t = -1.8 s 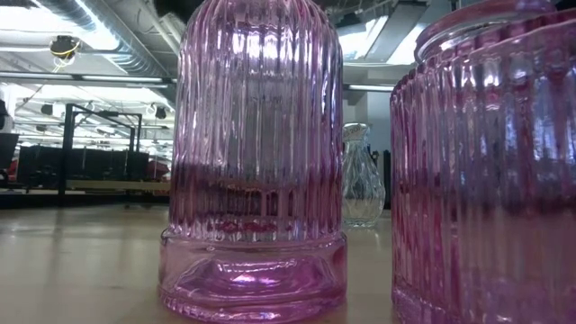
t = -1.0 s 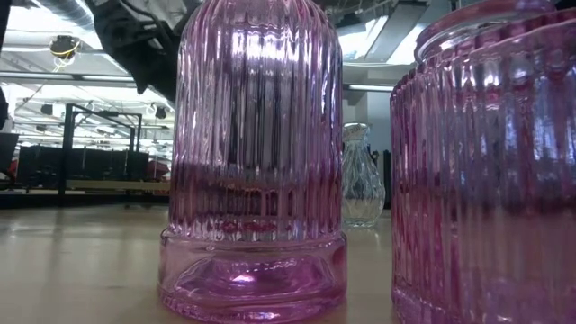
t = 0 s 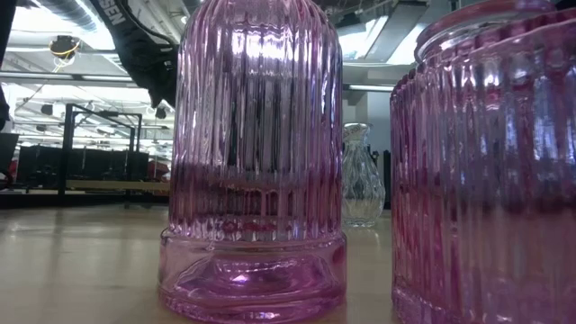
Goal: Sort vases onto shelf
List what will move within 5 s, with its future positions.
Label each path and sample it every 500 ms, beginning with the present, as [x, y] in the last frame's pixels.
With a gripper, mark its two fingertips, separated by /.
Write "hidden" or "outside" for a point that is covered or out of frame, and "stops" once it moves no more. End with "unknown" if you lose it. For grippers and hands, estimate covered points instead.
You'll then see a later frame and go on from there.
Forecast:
black robot gripper: [225, 131]/[250, 131] [225, 131]/[250, 131] [225, 131]/[250, 131] [225, 131]/[250, 131] [225, 131]/[250, 131] [225, 131]/[250, 131] [225, 131]/[250, 131] [225, 131]/[250, 131] [228, 127]/[252, 127] [251, 102]/[273, 103] [316, 75]/[331, 79]

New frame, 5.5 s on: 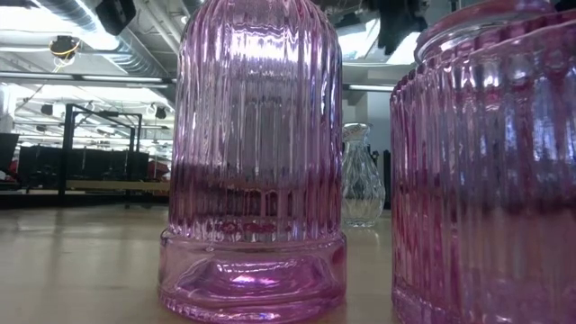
clear glass vase: [362, 176] [362, 176] [362, 176] [362, 176] [362, 176] [357, 175] [351, 175] [347, 175] [348, 175] [348, 157] hidden
black robot gripper: [380, 47]/[389, 55] [378, 59]/[392, 57] [348, 88]/[356, 104] [347, 111]/[361, 124] [346, 133]/[366, 144] [343, 136]/[364, 145] [340, 133]/[359, 142] [338, 132]/[356, 140] [342, 137]/[359, 144] [343, 125]/[359, 132] [318, 97]/[335, 103]

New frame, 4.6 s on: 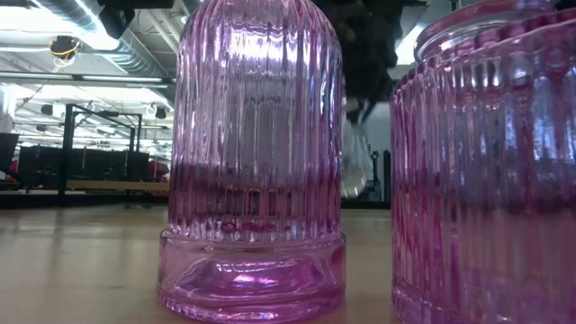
black robot gripper: [343, 117]/[359, 124] [311, 92]/[329, 97] [288, 74]/[306, 79] [276, 69]/[294, 72] [264, 64]/[282, 67] [258, 69]/[276, 71] [251, 74]/[269, 76] [245, 82]/[263, 83] [240, 94]/[258, 96] [235, 107]/[253, 108] [234, 114]/[251, 115]

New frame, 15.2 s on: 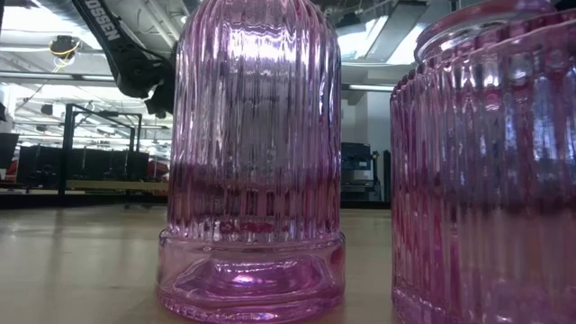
black robot gripper: [223, 124]/[248, 125] [216, 110]/[243, 111] [212, 106]/[239, 107] [207, 123]/[234, 124] [203, 141]/[229, 141] [203, 151]/[228, 151] [203, 159]/[228, 159] [205, 161]/[229, 161] [207, 160]/[230, 160] [210, 157]/[233, 157] [223, 135]/[248, 135]

